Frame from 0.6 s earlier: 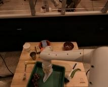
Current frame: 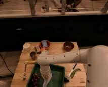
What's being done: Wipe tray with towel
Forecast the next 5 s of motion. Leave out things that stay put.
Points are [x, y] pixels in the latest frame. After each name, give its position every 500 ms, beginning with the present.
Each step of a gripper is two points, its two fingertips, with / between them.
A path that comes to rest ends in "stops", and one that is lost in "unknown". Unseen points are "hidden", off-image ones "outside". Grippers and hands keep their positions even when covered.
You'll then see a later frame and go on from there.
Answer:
grey towel: [47, 80] [47, 79] [48, 78] [49, 78] [50, 79] [50, 77] [51, 75] [51, 74] [50, 74] stops
robot's right gripper: [46, 81]/[45, 81] [55, 79]/[54, 79] [53, 76]/[52, 76] [46, 79]/[45, 79] [49, 79]/[48, 79] [57, 76]/[56, 76] [54, 74]/[53, 74] [49, 73]/[48, 73] stops

